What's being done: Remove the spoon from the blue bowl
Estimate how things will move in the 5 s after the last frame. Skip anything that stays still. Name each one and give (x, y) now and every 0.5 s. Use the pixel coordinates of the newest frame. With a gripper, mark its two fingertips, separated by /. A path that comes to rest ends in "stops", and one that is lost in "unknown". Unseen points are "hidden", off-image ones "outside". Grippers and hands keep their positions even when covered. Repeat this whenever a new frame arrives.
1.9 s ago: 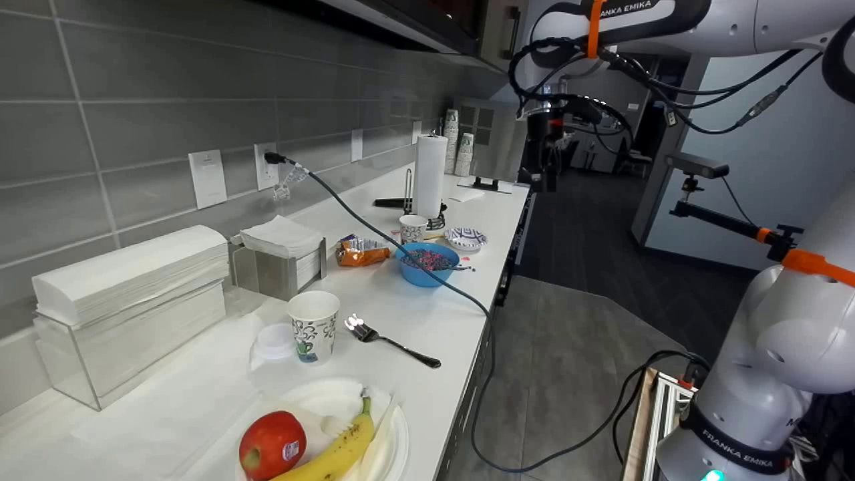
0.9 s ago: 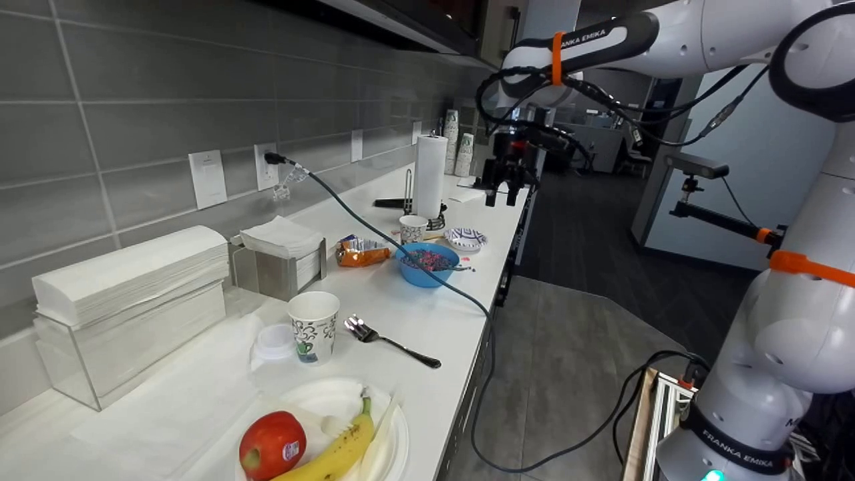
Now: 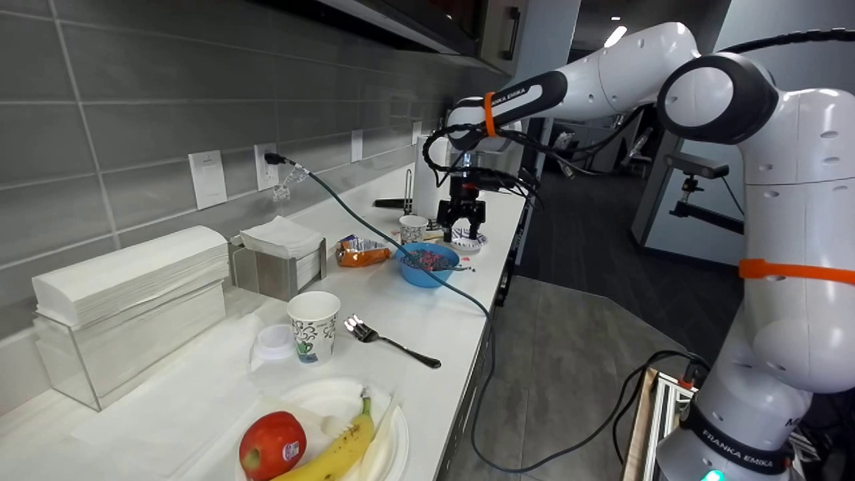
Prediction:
gripper: (472, 239)/(449, 242) (459, 248)/(435, 252) (459, 248)/(435, 251) (453, 253)/(430, 257) (447, 259)/(434, 262) (445, 260)/(436, 263) (444, 265)/(436, 268) (443, 270)/(436, 272) (440, 270)/(437, 271) (443, 267)/(440, 268) (446, 264)/(443, 265)

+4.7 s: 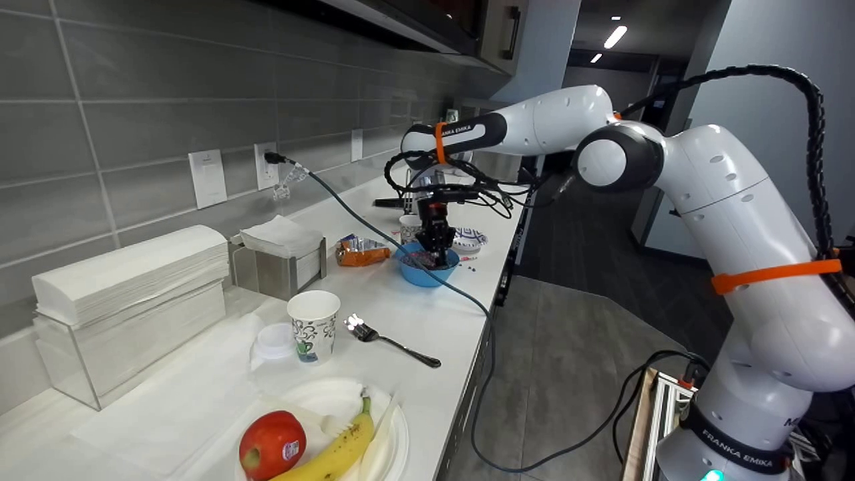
metal spoon: (434, 263) (437, 259) (440, 253) (449, 245) (451, 241) (445, 242) (443, 242) (436, 245) (426, 249) (420, 253) (416, 254)
gripper: (445, 265)/(442, 266) (446, 263)/(444, 264) (446, 258)/(444, 257) (453, 252)/(451, 251) (454, 248)/(453, 246) (447, 248)/(446, 246) (445, 248)/(444, 246) (439, 251)/(437, 249) (427, 256)/(424, 254) (424, 259)/(420, 259) (419, 261)/(416, 261)

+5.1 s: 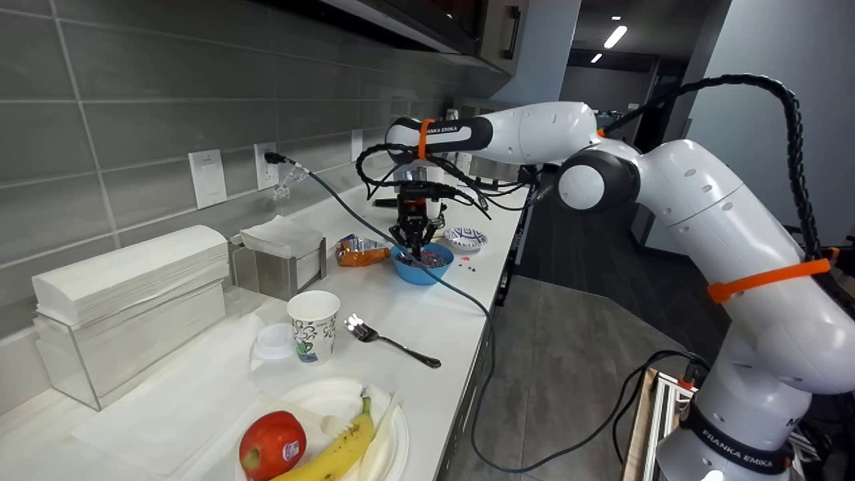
metal spoon: (415, 254) (418, 254) (422, 255) (426, 255) (428, 253) (426, 253) (426, 263) (426, 273) (431, 272) (430, 271) (416, 291)
gripper: (419, 261)/(416, 262) (421, 262)/(418, 262) (431, 260)/(428, 261) (438, 256)/(435, 257) (436, 249)/(434, 252) (427, 250)/(425, 253) (425, 259)/(423, 262) (425, 278)/(424, 281) (433, 276)/(432, 278) (432, 268)/(430, 270) (417, 294)/(415, 296)

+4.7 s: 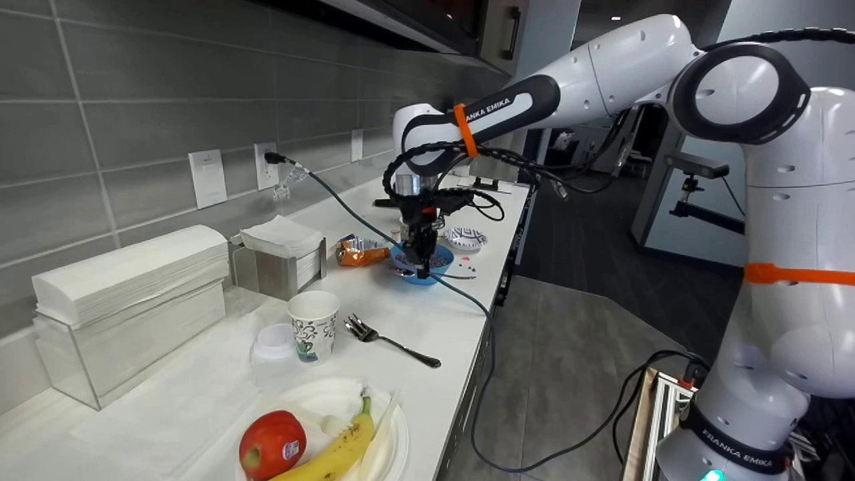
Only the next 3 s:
metal spoon: (427, 274) (410, 299) stops
gripper: (426, 276)/(424, 278) (413, 300)/(412, 303) (406, 301)/(404, 304) (405, 301)/(403, 303) (406, 296)/(398, 308) (403, 272)/(392, 292) (411, 242)/(399, 256)

